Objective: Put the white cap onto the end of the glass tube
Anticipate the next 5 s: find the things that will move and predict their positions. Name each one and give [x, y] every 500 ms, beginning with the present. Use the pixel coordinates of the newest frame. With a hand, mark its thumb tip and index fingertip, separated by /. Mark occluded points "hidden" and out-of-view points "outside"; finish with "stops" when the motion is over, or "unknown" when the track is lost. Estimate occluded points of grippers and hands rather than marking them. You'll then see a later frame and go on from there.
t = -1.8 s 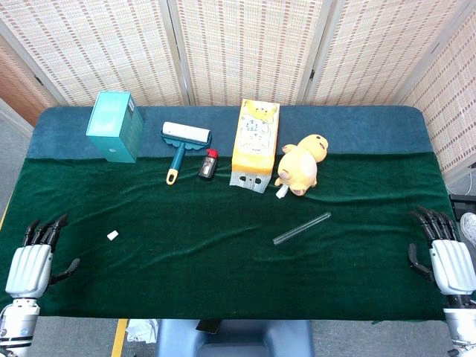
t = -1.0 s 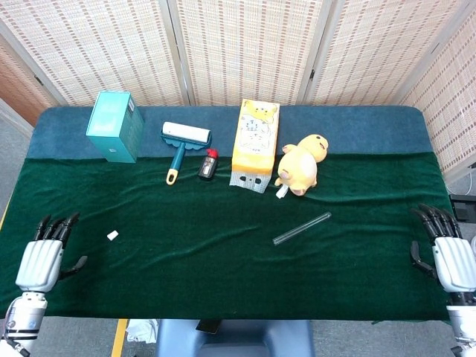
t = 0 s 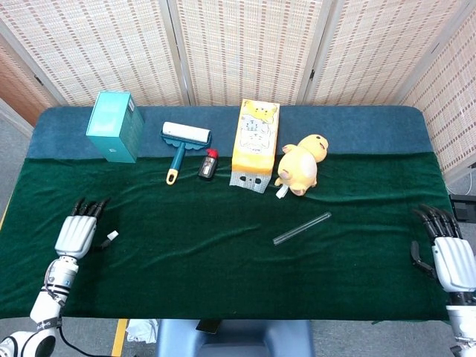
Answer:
small white cap: [112, 235] [112, 235] [113, 234] [116, 230] [118, 226] stops
left robot hand: [110, 240]/[109, 199] [110, 240]/[109, 199] [111, 239]/[110, 198] [114, 234]/[114, 194] [117, 227]/[118, 188] [116, 226]/[117, 187] [112, 228]/[113, 191] [110, 230]/[111, 204] [113, 230]/[113, 210] [119, 231]/[119, 215] [120, 231]/[120, 218]

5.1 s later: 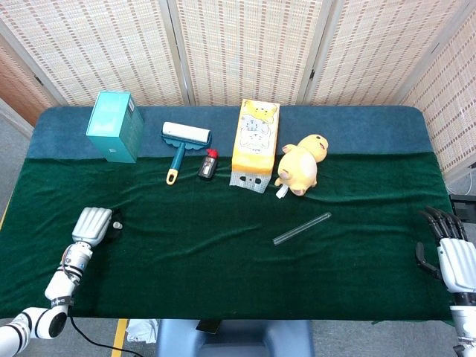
right robot hand: [419, 243]/[419, 212] [420, 244]/[419, 212] [420, 242]/[419, 211] [408, 239]/[404, 211] [363, 240]/[357, 217] [328, 239]/[319, 220] [312, 237]/[301, 219] [306, 234]/[296, 218] [307, 232]/[300, 218] [306, 231]/[300, 222] [303, 231]/[298, 222]

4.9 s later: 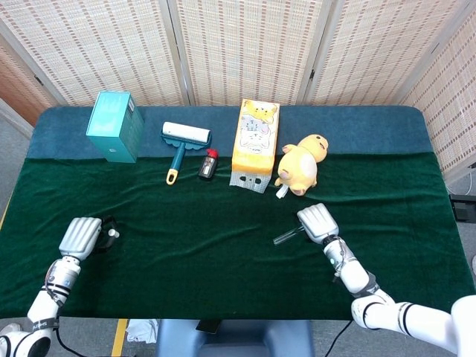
small white cap: [114, 234] [117, 230] [139, 220] [161, 213] [177, 219] [187, 223] [192, 227] stops
clear glass tube: [302, 228] [293, 228] [268, 227] [245, 227] [231, 230] [226, 231] [225, 230] stops
left robot hand: [115, 237]/[115, 228] [117, 234]/[118, 224] [138, 224]/[139, 214] [159, 218]/[160, 208] [174, 224]/[176, 213] [184, 228]/[186, 217] [190, 231]/[193, 221] [193, 233]/[196, 222] [194, 233]/[197, 223] stops
right robot hand: [305, 231]/[300, 222] [295, 232]/[291, 222] [267, 232]/[265, 222] [242, 232]/[241, 223] [227, 234]/[227, 225] [222, 235]/[221, 226] [220, 235]/[220, 225] [219, 236]/[219, 225] [219, 235]/[219, 225] [217, 234]/[216, 225] [214, 235]/[214, 225]

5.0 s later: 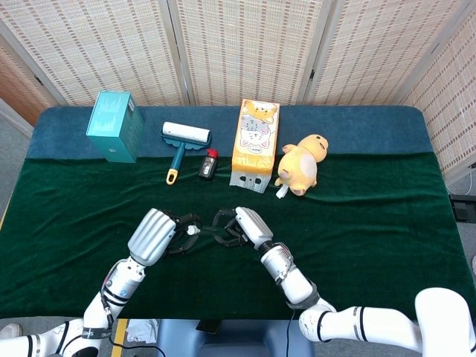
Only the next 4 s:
small white cap: [193, 230] [193, 231] [195, 231] [212, 230] [231, 234] [241, 239] stops
clear glass tube: [222, 231] [223, 231] [226, 229] [244, 225] [262, 225] [271, 229] stops
left robot hand: [196, 236]/[199, 225] [197, 237]/[201, 224] [196, 240]/[204, 208] [177, 236]/[185, 193] [157, 233]/[160, 189] [147, 234]/[147, 191] [134, 235]/[133, 195] [98, 238]/[93, 203] [66, 245]/[59, 213]
right robot hand: [214, 235]/[214, 225] [215, 236]/[214, 226] [220, 235]/[219, 225] [242, 230]/[241, 220] [263, 230]/[261, 219] [274, 232]/[270, 219] [288, 227]/[282, 210] [335, 222]/[327, 202] [381, 229]/[373, 205]

